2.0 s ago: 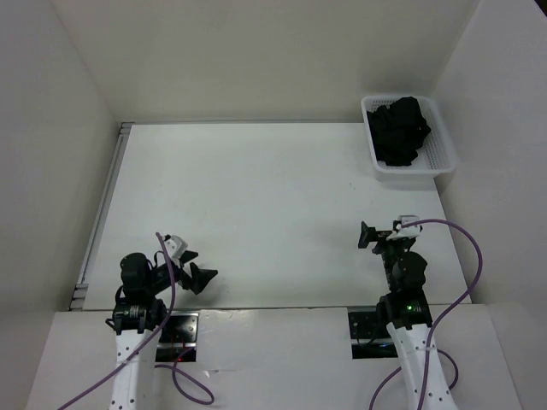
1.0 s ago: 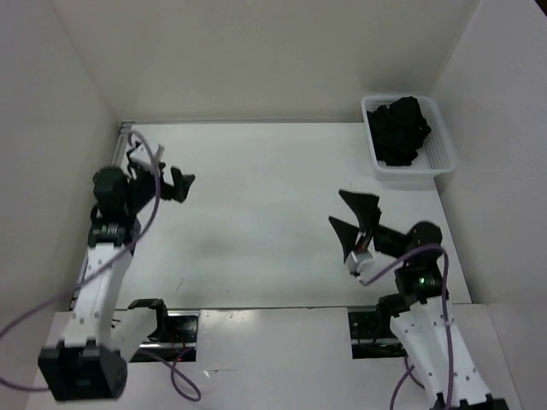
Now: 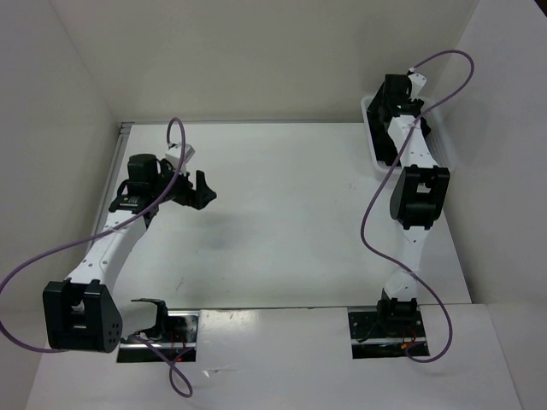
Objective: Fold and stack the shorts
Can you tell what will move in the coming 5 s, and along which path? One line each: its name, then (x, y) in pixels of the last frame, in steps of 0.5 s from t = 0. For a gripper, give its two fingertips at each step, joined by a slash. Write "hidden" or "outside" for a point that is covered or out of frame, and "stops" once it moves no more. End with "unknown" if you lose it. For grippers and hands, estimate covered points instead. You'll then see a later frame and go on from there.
black shorts: (397, 131) (397, 131) (397, 131) (397, 131) (397, 131) (400, 110) (358, 106) (306, 185) (289, 198) stops
robot's left gripper: (194, 185)/(215, 194) (195, 186)/(216, 195) (195, 186)/(216, 195) (196, 189)/(216, 198) (195, 187)/(216, 196) (188, 172)/(211, 185) (176, 167)/(202, 181) (173, 165)/(199, 177) (211, 218)/(231, 230) (234, 239)/(251, 254) (256, 239)/(256, 239)
robot's right gripper: (380, 109)/(400, 122) (388, 127)/(405, 138) (399, 133)/(400, 134) (393, 137)/(397, 139) (391, 128)/(391, 128) (410, 67)/(410, 67) outside (329, 92)/(347, 101) (329, 184)/(351, 171) (329, 218)/(346, 203) (337, 224)/(338, 223)

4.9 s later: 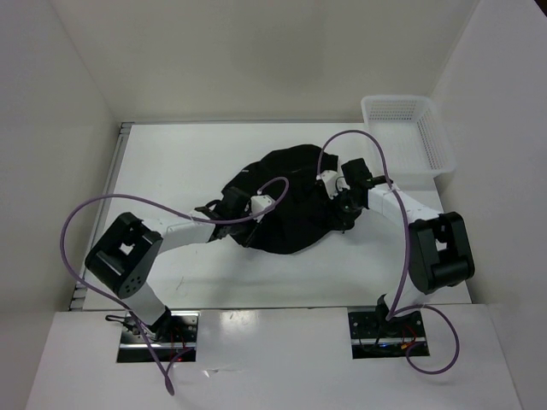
black shorts: (289, 198) (270, 186) (255, 185) (255, 185) (255, 185) (257, 185) (258, 183) (257, 203) (258, 230) stops
robot's left gripper: (253, 237)/(257, 241) (225, 187)/(225, 187) (197, 170)/(219, 177) (196, 235)/(206, 240) (196, 218)/(211, 224) (211, 216)/(211, 216) (176, 160)/(176, 160) (178, 254)/(183, 255) (171, 236)/(185, 240) (201, 171)/(215, 175) (214, 194)/(225, 197)
robot's right gripper: (336, 226)/(340, 221) (306, 178)/(306, 178) (303, 195)/(303, 195) (307, 189)/(307, 189) (308, 189)/(308, 189) (308, 189)/(308, 189) (313, 160)/(313, 160) (333, 251)/(339, 237) (333, 228)/(344, 208) (313, 178)/(328, 170) (317, 189)/(331, 182)

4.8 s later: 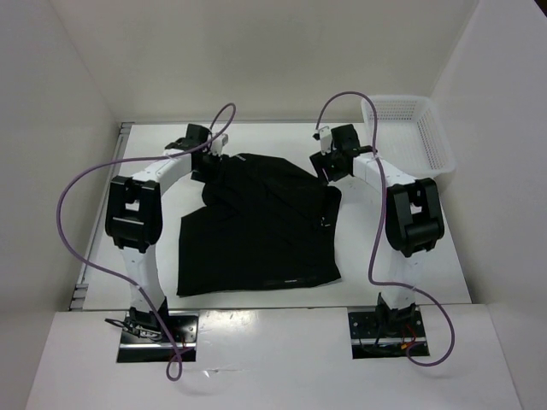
black shorts: (258, 230) (257, 235) (254, 239) (252, 237) (251, 237) (251, 237) (250, 236) (250, 235) (251, 223) (253, 192) (262, 191)
robot's left gripper: (209, 182)/(224, 186) (219, 199)/(219, 199) (191, 217)/(207, 221) (213, 161)/(228, 164) (225, 177)/(234, 178) (234, 186)/(234, 186) (231, 178)/(231, 178) (230, 175)/(230, 175) (230, 173)/(230, 173) (215, 119)/(215, 119) (217, 206)/(224, 209)
robot's right gripper: (319, 182)/(334, 174) (318, 196)/(324, 193) (317, 185)/(317, 185) (303, 182)/(312, 173) (306, 192)/(316, 187) (306, 194)/(316, 195) (300, 192)/(310, 197) (305, 194)/(316, 204) (305, 191)/(309, 194) (313, 153)/(313, 153) (326, 173)/(326, 173)

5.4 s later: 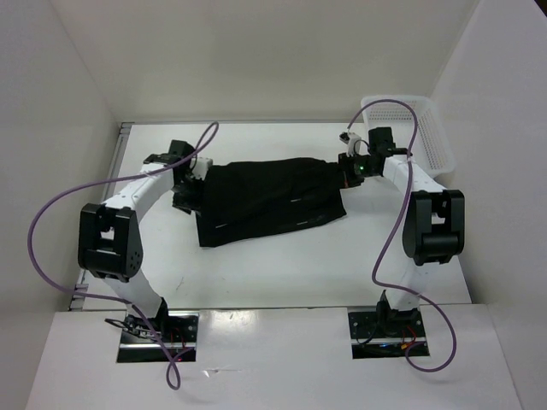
black shorts: (268, 200) (268, 200) (268, 200) (269, 199) (270, 204) (271, 211) (271, 211) (271, 211) (277, 212) (273, 209) (271, 209)
robot's left gripper: (192, 213)/(204, 215) (208, 216)/(218, 216) (215, 218)/(215, 218) (196, 172)/(196, 172) (203, 231)/(203, 231) (201, 243)/(206, 244) (194, 189)/(203, 190) (200, 183)/(211, 184) (218, 184)/(218, 184) (202, 176)/(202, 176) (197, 181)/(206, 181)
robot's right gripper: (330, 187)/(330, 187) (331, 191)/(331, 191) (331, 191)/(331, 191) (334, 174)/(334, 174) (342, 216)/(342, 216) (347, 228)/(359, 210) (349, 208)/(361, 190) (323, 212)/(325, 207) (340, 224)/(340, 224) (336, 219)/(336, 219) (327, 208)/(328, 206)

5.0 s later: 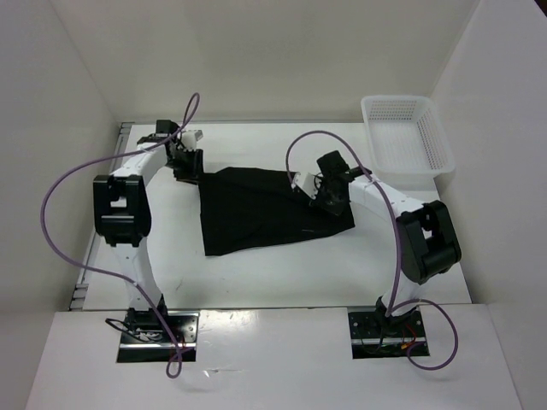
robot's left gripper: (198, 182)/(206, 183) (209, 254)/(219, 260) (209, 230)/(219, 236) (210, 239)/(218, 243) (212, 241)/(212, 241) (207, 250)/(207, 250) (205, 250)/(211, 253) (218, 203)/(227, 205) (228, 207)/(235, 208) (233, 192)/(240, 193) (233, 185)/(240, 186)
robot's right gripper: (329, 211)/(330, 210) (323, 193)/(327, 189) (331, 197)/(337, 193) (332, 195)/(338, 191) (327, 188)/(331, 186) (332, 188)/(334, 187) (317, 173)/(330, 165) (277, 208)/(277, 208) (284, 237)/(284, 237) (288, 238)/(288, 238) (266, 209)/(266, 209)

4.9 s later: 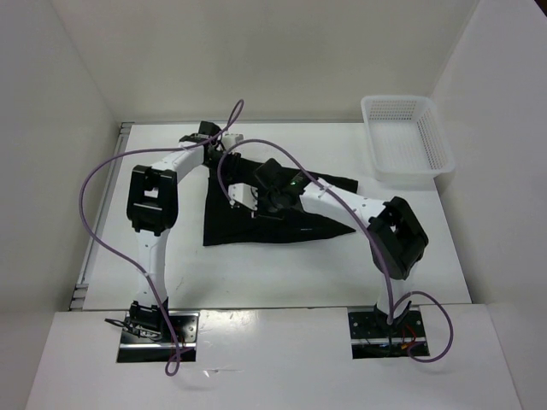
black shorts: (273, 204) (273, 204) (273, 205) (271, 206) (270, 206) (269, 207) (269, 207) (269, 206) (273, 204) (283, 193) (258, 198)
robot's left gripper: (233, 185)/(240, 186) (233, 185)/(240, 187) (233, 185)/(240, 187) (233, 185)/(240, 187) (231, 186)/(239, 188) (226, 192)/(237, 194) (215, 189)/(233, 192) (193, 211)/(214, 210) (202, 212)/(223, 213) (233, 206)/(252, 210) (235, 204)/(252, 207)
robot's right gripper: (268, 214)/(268, 214) (274, 212)/(274, 212) (285, 234)/(285, 234) (288, 247)/(288, 247) (305, 196)/(310, 190) (337, 216)/(357, 214) (329, 222)/(348, 223) (337, 224)/(337, 224) (341, 207)/(342, 207) (332, 178)/(333, 178) (267, 182)/(267, 182)

